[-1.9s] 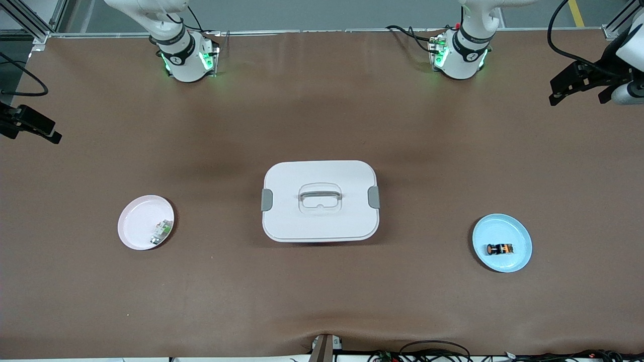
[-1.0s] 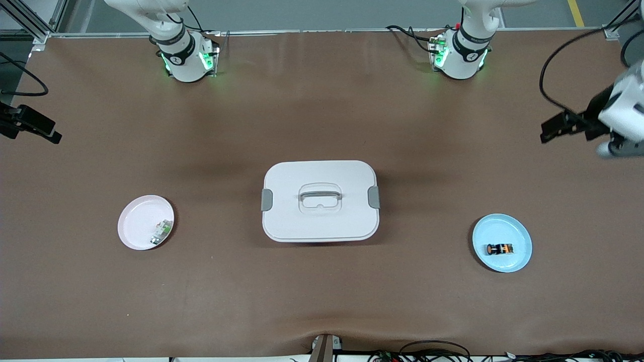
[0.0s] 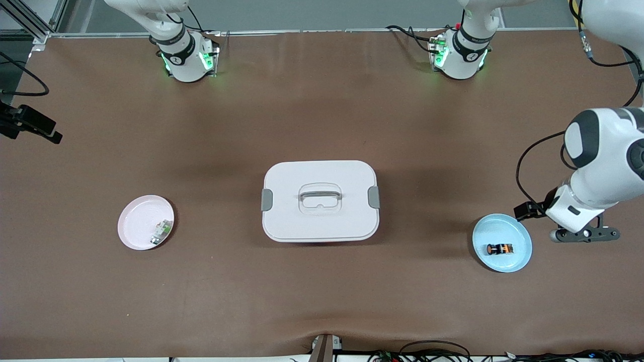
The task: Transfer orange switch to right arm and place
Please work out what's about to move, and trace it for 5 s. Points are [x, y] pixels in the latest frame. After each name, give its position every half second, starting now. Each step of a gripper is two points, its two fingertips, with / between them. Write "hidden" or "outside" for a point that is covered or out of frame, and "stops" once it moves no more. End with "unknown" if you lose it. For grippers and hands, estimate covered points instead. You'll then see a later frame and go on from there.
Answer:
orange and black switch: [500, 248] [500, 248] [500, 248] [500, 248] [500, 248] [500, 248] [499, 249] [481, 226] [462, 200] [443, 174] [411, 161]
robot's left gripper: [520, 219]/[553, 218] [502, 240]/[533, 239] [493, 246]/[522, 245] [492, 250]/[520, 249] [489, 250]/[517, 249] [490, 250]/[510, 249] [489, 252]/[510, 252] [490, 232]/[512, 231] [463, 204]/[486, 201] [436, 175]/[459, 171] [404, 161]/[425, 153]
robot's right gripper: [19, 135]/[59, 140] [19, 136]/[59, 140] [23, 137]/[62, 142] [43, 146]/[82, 148] [69, 155]/[107, 155] [100, 155]/[137, 152] [148, 149]/[179, 146] [177, 147]/[202, 146] [211, 143]/[236, 141] [236, 137]/[257, 138] [246, 137]/[266, 138]

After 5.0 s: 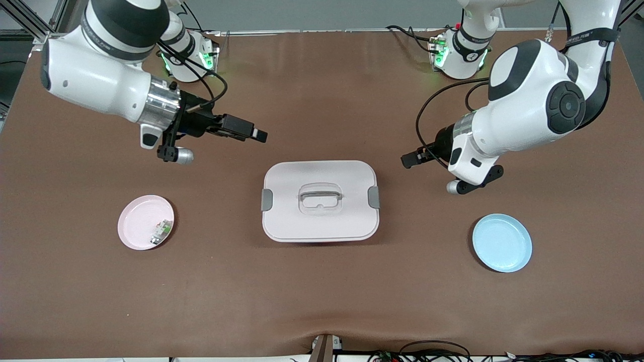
orange and black switch: [410, 160] [393, 152] [378, 148] [369, 145] [357, 137] [349, 129] [343, 123] [337, 118] [333, 115] stops
robot's left gripper: [404, 161]/[424, 152] [388, 153]/[408, 142] [374, 150]/[393, 139] [365, 148]/[384, 136] [348, 140]/[365, 124] [342, 137]/[357, 118] [335, 134]/[348, 113] [329, 131]/[341, 110] [325, 126]/[337, 104] stops
robot's right gripper: [248, 137]/[267, 138] [271, 132]/[293, 130] [284, 128]/[306, 125] [306, 121]/[329, 120] [331, 102]/[352, 102] [325, 108]/[343, 112] [325, 107]/[342, 114] [325, 109]/[341, 116] [326, 111]/[343, 118] [331, 114]/[342, 119] [333, 116]/[342, 119]

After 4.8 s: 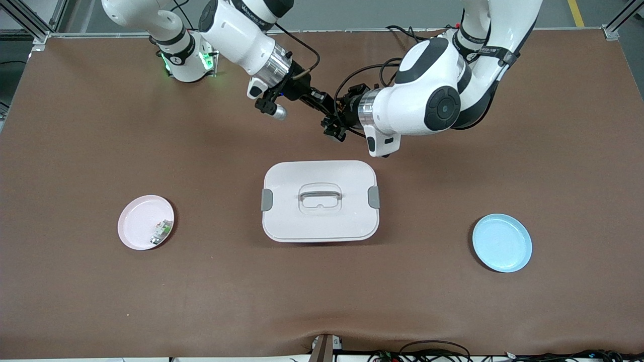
orange and black switch: [332, 115] [332, 115] [331, 115] [312, 121] [269, 136] [225, 152] [175, 175] [142, 197] [141, 207] [140, 218] [143, 219]
robot's left gripper: [324, 124]/[337, 103] [324, 124]/[337, 103] [324, 125]/[338, 101] [322, 127]/[339, 98] [328, 132]/[343, 102] [349, 149]/[364, 119] [371, 163]/[387, 134] [426, 182]/[445, 156] [457, 189]/[484, 169] [515, 174]/[551, 164] [525, 154]/[567, 147]
robot's right gripper: [333, 116]/[342, 118] [333, 116]/[342, 119] [333, 116]/[342, 119] [330, 117]/[339, 119] [283, 129]/[296, 128] [220, 150]/[233, 143] [165, 175]/[177, 165] [133, 202]/[143, 191] [126, 220]/[133, 208] [132, 227]/[137, 215] [137, 226]/[141, 214]

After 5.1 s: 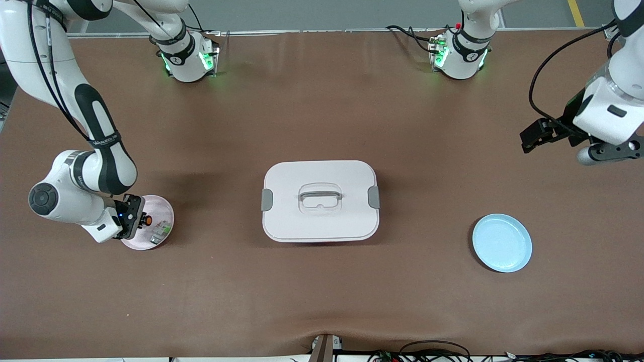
robot's left gripper: [526, 149]/[569, 143] [545, 133]/[592, 131] [553, 119]/[600, 117] [549, 118]/[596, 116] [550, 115]/[596, 114] [553, 115]/[599, 113] stops
robot's right gripper: [138, 226]/[142, 214] [142, 226]/[146, 214] [142, 226]/[146, 214] [136, 233]/[145, 208] [124, 232]/[145, 213] [119, 227]/[145, 221] [119, 225]/[145, 223] [115, 217]/[142, 217] [94, 213]/[124, 215] [78, 189]/[109, 190] [70, 154]/[103, 155]

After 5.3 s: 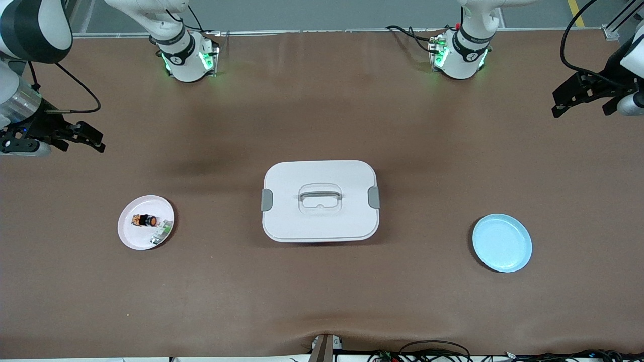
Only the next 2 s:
robot's left gripper: [556, 114]/[602, 112] [557, 117]/[604, 114] [561, 116]/[608, 114] [545, 109]/[592, 108] [535, 106]/[581, 105]
robot's right gripper: [68, 148]/[102, 149] [51, 143]/[87, 144] [32, 134]/[71, 135] [26, 127]/[66, 128] [26, 127]/[66, 128]

